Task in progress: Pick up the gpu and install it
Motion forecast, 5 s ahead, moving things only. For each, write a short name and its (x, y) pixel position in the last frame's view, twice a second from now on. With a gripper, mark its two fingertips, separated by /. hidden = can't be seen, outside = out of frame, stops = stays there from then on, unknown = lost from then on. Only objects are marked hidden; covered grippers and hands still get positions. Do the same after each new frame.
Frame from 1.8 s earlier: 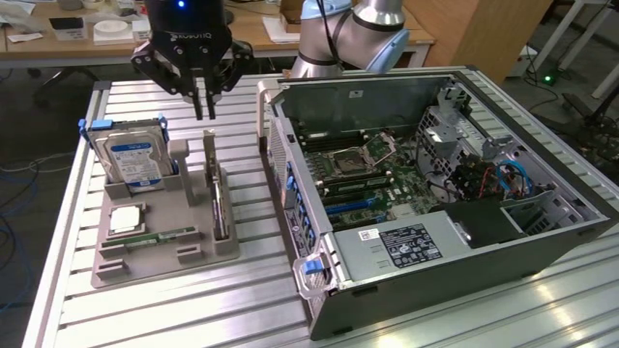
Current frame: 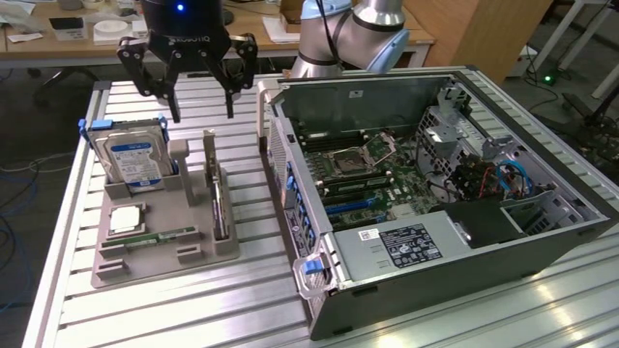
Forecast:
gripper: (228, 114)/(179, 118) (227, 114)/(179, 119) (227, 114)/(179, 120) (227, 117)/(180, 124) (227, 120)/(179, 127) (225, 124)/(179, 131) (223, 129)/(182, 135) (224, 133)/(183, 138) (224, 136)/(184, 140) (224, 138)/(184, 143) (225, 141)/(185, 146)

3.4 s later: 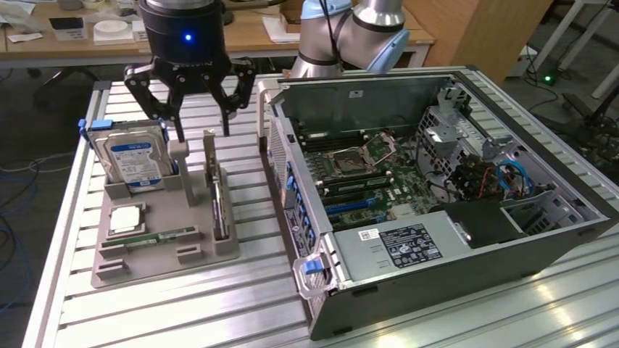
gripper: (224, 132)/(183, 137) (224, 135)/(184, 140) (224, 138)/(184, 143) (225, 140)/(185, 145) (225, 143)/(186, 148) (225, 145)/(186, 151) (226, 148)/(187, 153) (226, 150)/(187, 155) (226, 152)/(188, 157) stops

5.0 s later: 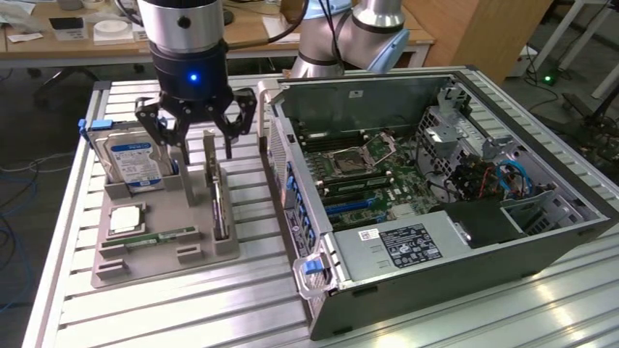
gripper: (226, 155)/(188, 160) (227, 157)/(189, 162) (227, 158)/(189, 163) (227, 160)/(189, 165) (227, 162)/(190, 167) (228, 172)/(191, 177) stops

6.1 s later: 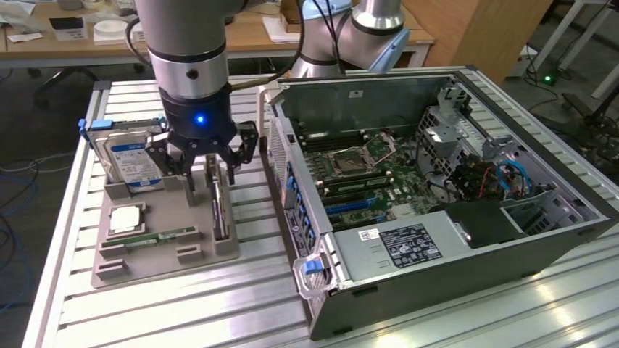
gripper: (229, 181)/(193, 187) (229, 183)/(194, 189) (230, 184)/(194, 189) (229, 184)/(194, 189) (229, 183)/(195, 189) (229, 183)/(195, 188) (230, 186)/(196, 191) (230, 189)/(196, 195) (230, 194)/(197, 199) (231, 197)/(198, 203) (231, 201)/(199, 207)

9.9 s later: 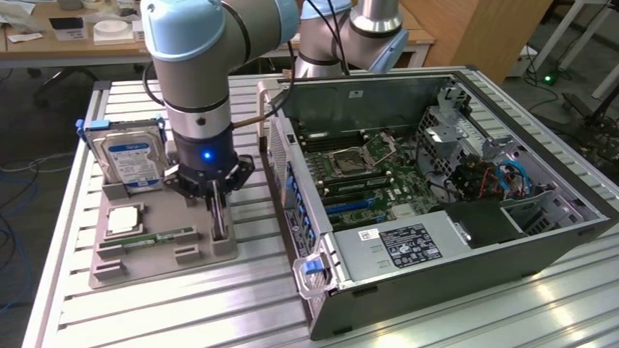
graphics card: (218, 205) (216, 201) (215, 196) (215, 191) (213, 185) (212, 179) (211, 173) (210, 167) (209, 159) (207, 151) (206, 144)
gripper: (222, 204)/(210, 206) (221, 200)/(209, 203) (220, 195)/(208, 197) (220, 190)/(207, 192) (219, 184)/(206, 186) (218, 178)/(205, 180) (217, 173)/(204, 175) (216, 167)/(203, 169) (215, 160)/(202, 162) (214, 154)/(201, 156) (213, 147)/(199, 149)

